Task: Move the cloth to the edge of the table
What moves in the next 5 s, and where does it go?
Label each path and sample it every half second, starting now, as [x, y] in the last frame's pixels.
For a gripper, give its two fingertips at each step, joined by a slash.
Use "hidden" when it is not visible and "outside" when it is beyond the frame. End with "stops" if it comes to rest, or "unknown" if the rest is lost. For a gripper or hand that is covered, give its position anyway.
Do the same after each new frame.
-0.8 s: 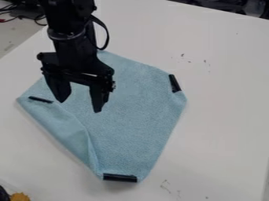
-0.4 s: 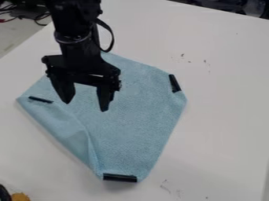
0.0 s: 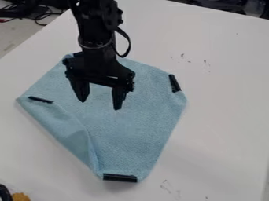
light blue cloth: [105, 109] [105, 109] [105, 109] [111, 101] [126, 90] [138, 82] [144, 82] [149, 83] [152, 83] stops
black robot gripper: [83, 102]/[117, 110] [99, 97]/[129, 106] [112, 94]/[137, 102] [121, 84]/[144, 93] [135, 75]/[158, 83] [148, 66]/[170, 74] [153, 57]/[176, 65] [159, 47]/[182, 56] [153, 43]/[179, 50] [129, 50]/[160, 55] [113, 68]/[147, 71]

